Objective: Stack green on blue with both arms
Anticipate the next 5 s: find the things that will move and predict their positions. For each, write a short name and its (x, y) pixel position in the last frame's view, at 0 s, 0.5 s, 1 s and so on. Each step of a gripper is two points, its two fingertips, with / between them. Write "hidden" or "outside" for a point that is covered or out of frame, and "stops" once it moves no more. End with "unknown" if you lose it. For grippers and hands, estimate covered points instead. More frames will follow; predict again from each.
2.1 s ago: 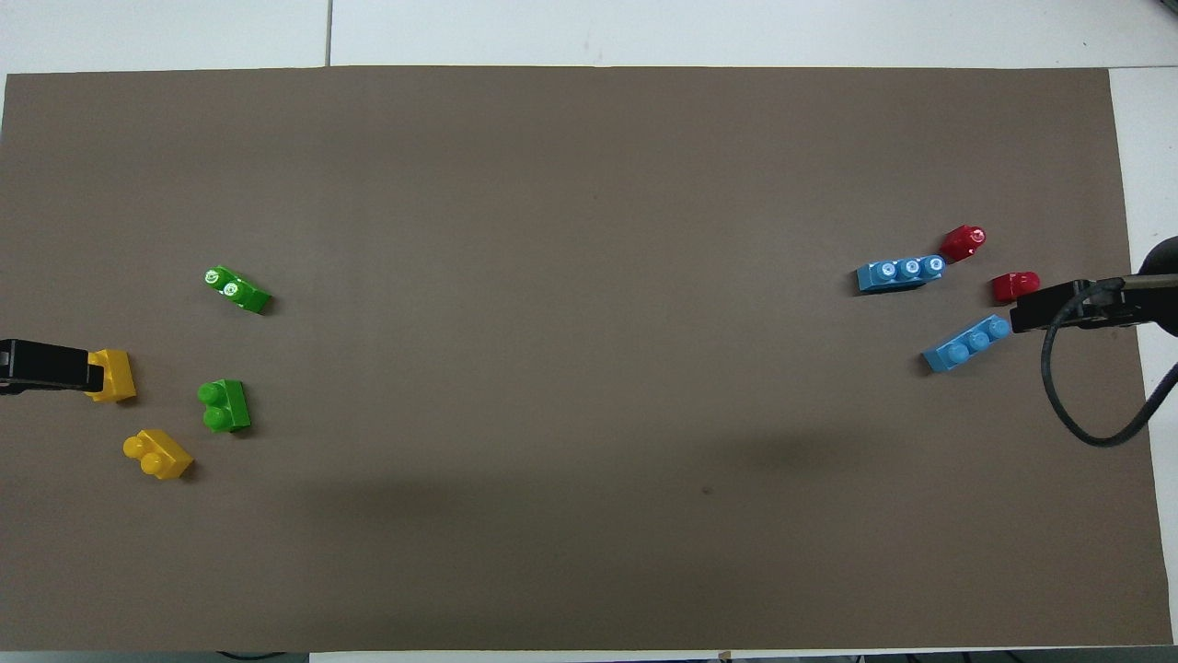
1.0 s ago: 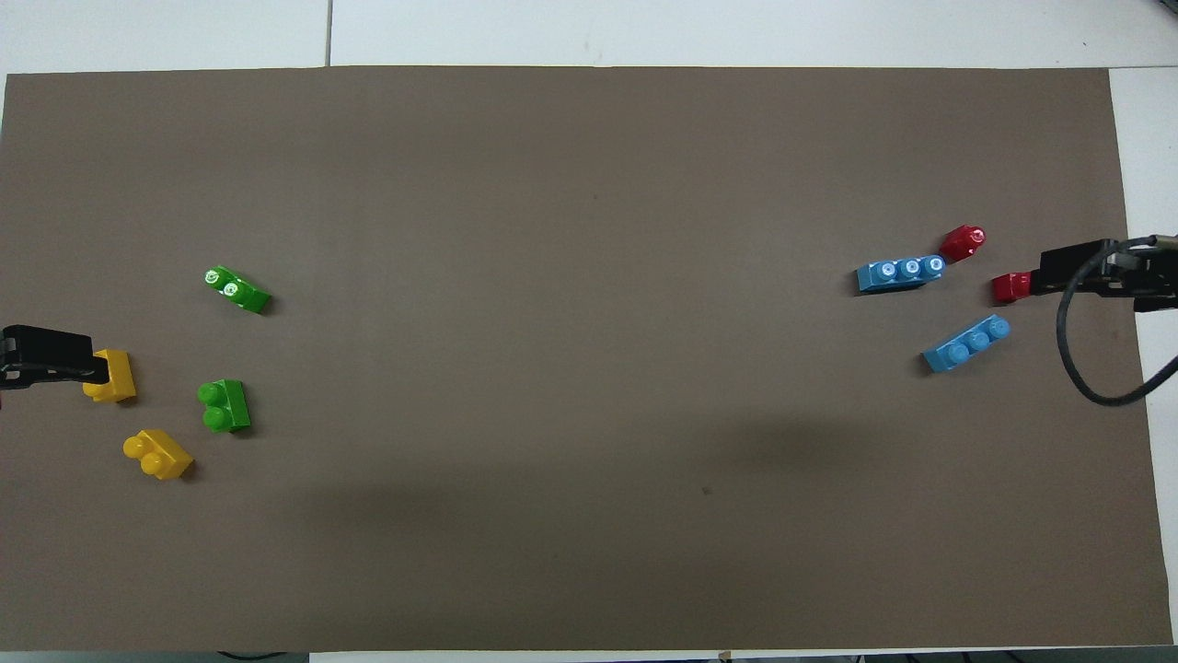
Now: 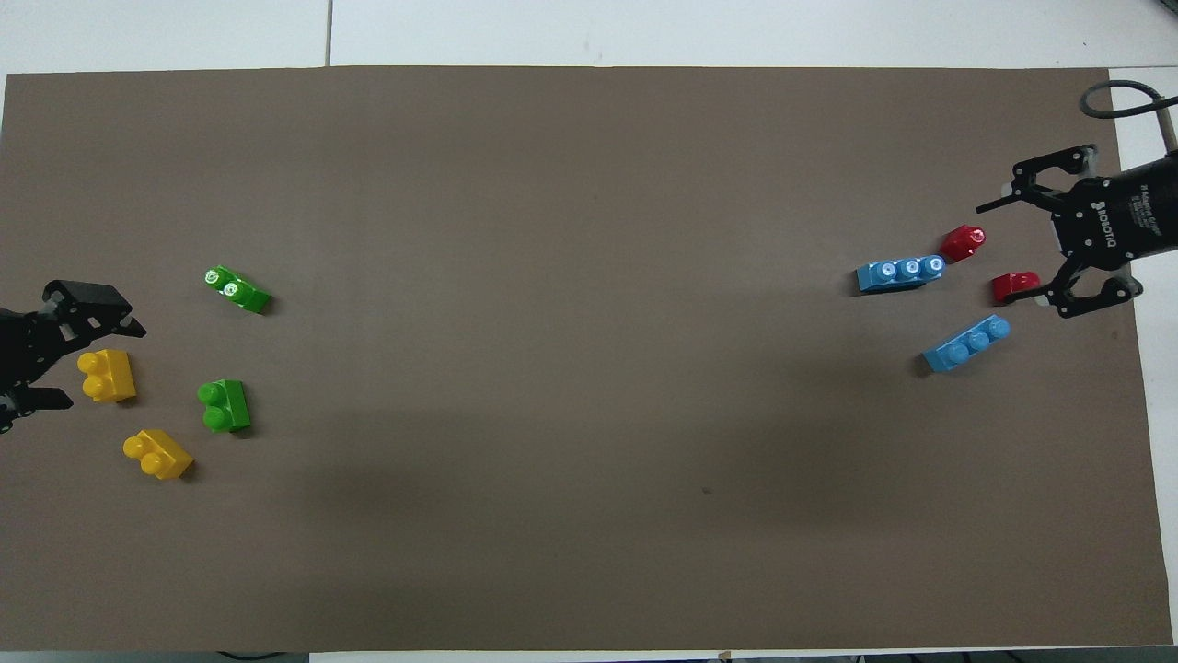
robot's left gripper: (134, 324)/(67, 391) (191, 289)/(141, 351) (214, 270)/(169, 329) (224, 254)/(185, 312) (233, 245)/(197, 300) (234, 248)/(200, 303) (239, 252)/(208, 307) (239, 253)/(209, 306) (236, 260)/(218, 294) (234, 267)/(223, 287) (234, 261)/(222, 282)
robot's right gripper: (997, 290)/(972, 210) (962, 285)/(944, 212) (967, 277)/(952, 209) (955, 271)/(942, 204) (942, 275)/(931, 211) (932, 283)/(922, 220) (928, 283)/(920, 221) (924, 285)/(916, 223) (926, 285)/(919, 223) (921, 282)/(915, 231) (911, 269)/(908, 246)

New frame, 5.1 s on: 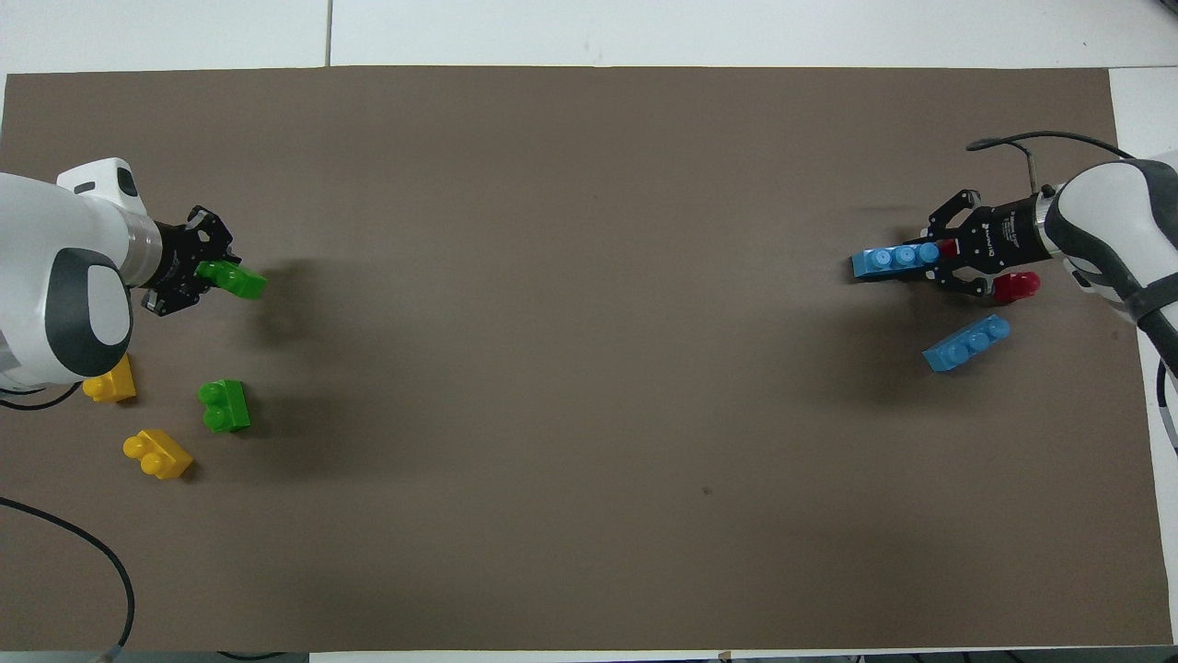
green brick: (230, 278) (251, 279) (280, 287) (297, 296) (331, 303) (392, 310) (472, 322) (545, 340) (559, 337) (562, 337) (569, 337)
long blue brick: (895, 260) (882, 250) (822, 224) (727, 223) (636, 263) (595, 309) (591, 336) stops
robot's left gripper: (229, 257)/(218, 278) (245, 261)/(236, 287) (271, 266)/(264, 294) (293, 284)/(288, 314) (325, 292)/(326, 322) (400, 298)/(402, 328) (480, 314)/(481, 342) (528, 326)/(530, 353) (541, 321)/(543, 346) (546, 322)/(547, 347) (556, 330)/(557, 355)
robot's right gripper: (911, 269)/(907, 246) (907, 262)/(903, 239) (841, 231)/(837, 206) (718, 241)/(717, 214) (621, 297)/(623, 271) (615, 335)/(615, 310) (615, 348)/(614, 324) stops

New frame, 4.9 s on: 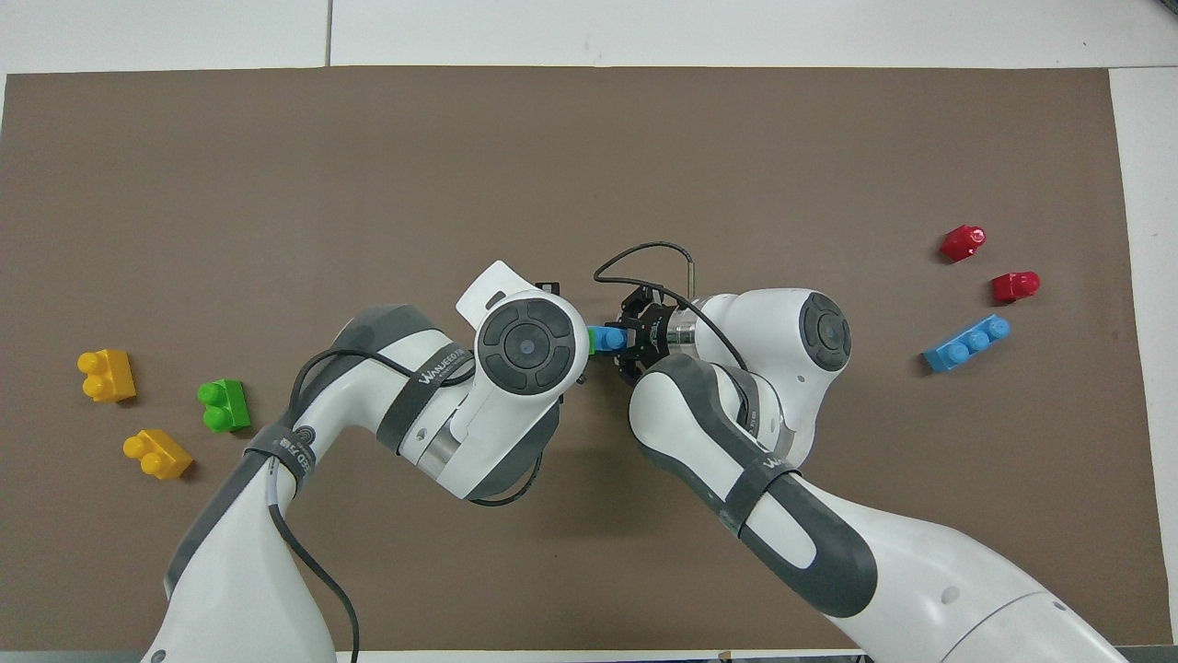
robot's left gripper: (551, 326)/(552, 351) (564, 330)/(565, 354) (559, 322)/(560, 346) (561, 321)/(561, 345) (556, 299)/(551, 361) (531, 272)/(526, 340) (473, 238)/(459, 306) (416, 219)/(388, 284) (339, 219)/(292, 275) (244, 235)/(173, 280) (149, 260)/(57, 289)
robot's right gripper: (610, 349)/(611, 326) (610, 349)/(611, 326) (610, 349)/(611, 326) (609, 349)/(610, 326) (609, 349)/(610, 326) (611, 350)/(613, 324) (615, 359)/(618, 307) (673, 330)/(678, 276) (725, 338)/(707, 280) (818, 303)/(768, 270) (874, 279)/(808, 270)

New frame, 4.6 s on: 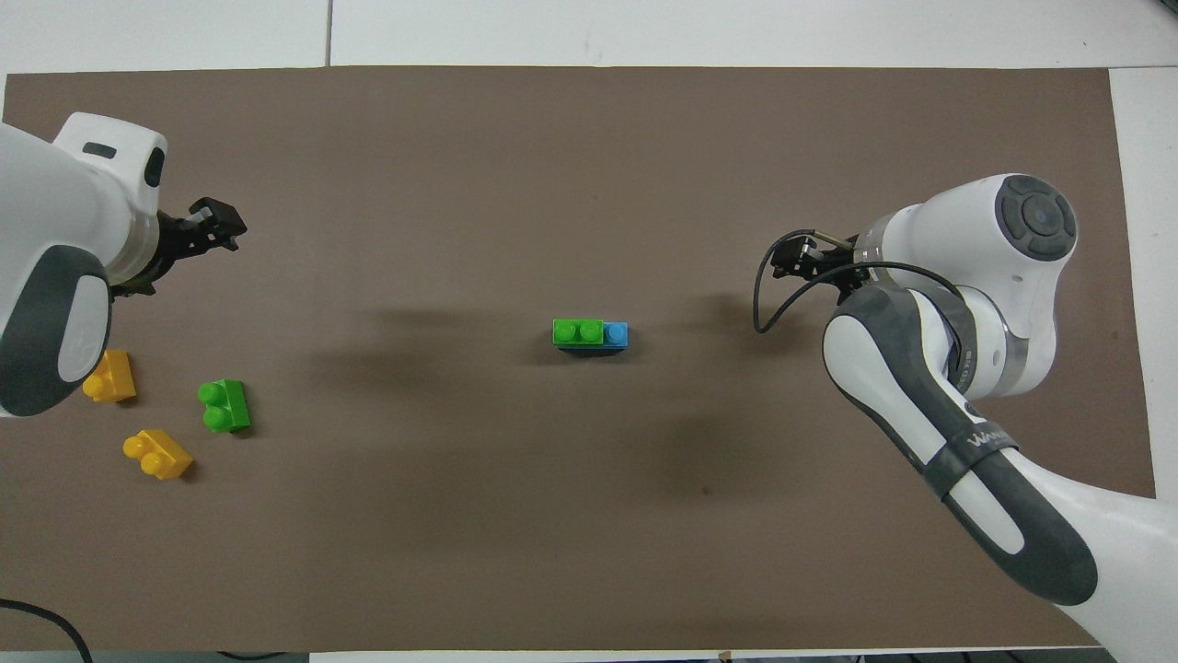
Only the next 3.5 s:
robot's left gripper: (218, 242)/(141, 283) (134, 264)/(39, 289) (128, 291)/(27, 303) (119, 305)/(16, 307) (120, 281)/(16, 283) (137, 269)/(37, 274) stops
robot's right gripper: (842, 293)/(783, 269) (880, 273)/(813, 266) (959, 254)/(882, 248) (1058, 258)/(968, 251) (1102, 282)/(1003, 275) (1126, 291)/(1025, 280) stops

